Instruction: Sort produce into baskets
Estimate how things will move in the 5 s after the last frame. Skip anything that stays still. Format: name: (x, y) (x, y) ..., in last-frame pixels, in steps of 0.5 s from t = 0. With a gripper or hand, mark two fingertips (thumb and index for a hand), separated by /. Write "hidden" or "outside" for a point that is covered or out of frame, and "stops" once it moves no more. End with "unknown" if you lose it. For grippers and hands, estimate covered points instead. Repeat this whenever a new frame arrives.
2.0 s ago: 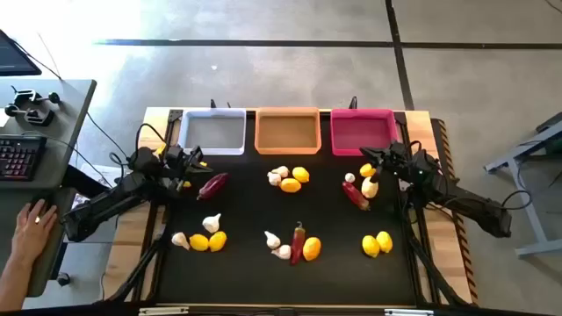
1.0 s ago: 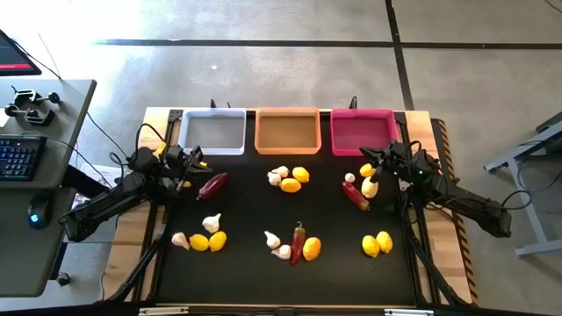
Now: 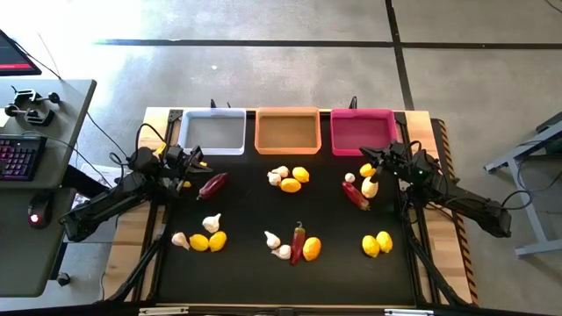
left gripper: (212, 170)/(212, 169) (212, 170)/(212, 169) (212, 170)/(212, 168) (212, 168)/(213, 166) (213, 163)/(213, 162) (217, 159)/(217, 157) (220, 158)/(221, 156) (230, 163)/(230, 161) (249, 164)/(249, 162) (269, 168)/(269, 166) (282, 175)/(283, 173)

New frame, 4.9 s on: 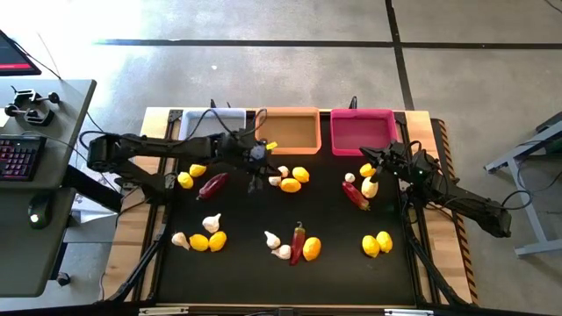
left gripper: (282, 175)/(283, 173) (282, 177)/(283, 176) (283, 180)/(284, 177) (284, 181)/(284, 176) (279, 187)/(283, 176) (280, 184)/(284, 173) (277, 183)/(282, 172) stops

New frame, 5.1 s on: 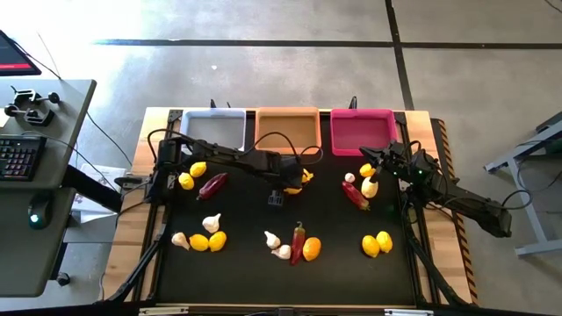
left gripper: (274, 185)/(280, 174) (272, 185)/(279, 174) (270, 184)/(278, 174) (268, 184)/(278, 174) (266, 183)/(278, 174) (267, 183)/(278, 174) (267, 183)/(277, 175) (267, 182)/(276, 174) (267, 169)/(276, 161) (270, 147)/(278, 139) (270, 138)/(278, 130)

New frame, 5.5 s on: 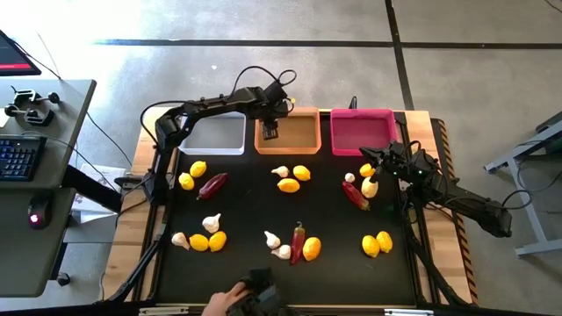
left gripper: (270, 128)/(278, 120) (269, 130)/(281, 118) (272, 130)/(284, 118) (272, 145)/(278, 137) (269, 164)/(273, 159) (262, 180)/(268, 174) (239, 198)/(247, 189) (215, 222)/(225, 212) (209, 225)/(220, 217) stops

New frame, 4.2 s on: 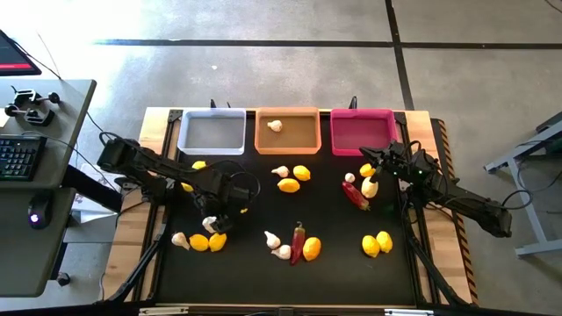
large white garlic bulb: (212, 223) (212, 223) (214, 220) (244, 177) (270, 133) (269, 134) (271, 135) (270, 136) (268, 133) hidden (269, 133)
left gripper: (206, 226)/(219, 219) (207, 226)/(217, 219) (210, 225)/(218, 217) (240, 181)/(248, 172) (264, 138)/(273, 129) (263, 138)/(272, 129) (265, 139)/(274, 130) (264, 142)/(276, 129) (273, 143)/(284, 130) (283, 147)/(285, 136) (265, 159)/(270, 147)
hand on the left: outside outside outside outside outside (238, 313)/(232, 307) (240, 313)/(235, 307) (243, 313)/(238, 306) (255, 314)/(251, 308) outside outside

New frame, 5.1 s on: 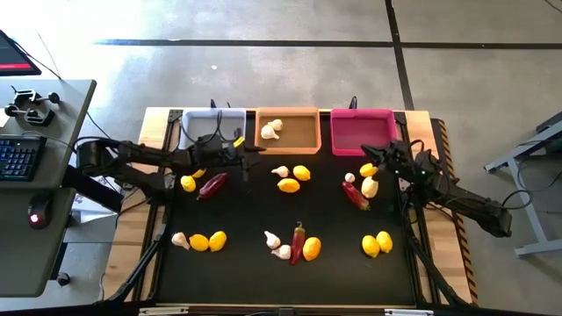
small white garlic bulb: (350, 177) (350, 177) (350, 177) (350, 177) (350, 177) (350, 177) (348, 177) (339, 172) (321, 161) (307, 150) (299, 141)
left gripper: (260, 162)/(266, 149) (259, 165)/(260, 155) (258, 166)/(259, 156) (259, 165)/(259, 155) (260, 163)/(259, 154) (260, 163)/(259, 154) (260, 163)/(259, 154) (260, 163)/(259, 154) (260, 163)/(259, 155) (258, 165)/(259, 157) (256, 168)/(260, 160)
right gripper: (361, 147)/(361, 146) (361, 147)/(361, 146) (359, 152)/(359, 151) (352, 162)/(355, 158) (346, 174)/(351, 166) (348, 182)/(352, 172) (346, 181)/(351, 173) (338, 176)/(342, 167) (320, 165)/(324, 156) (305, 154)/(310, 145) (298, 145)/(302, 136)

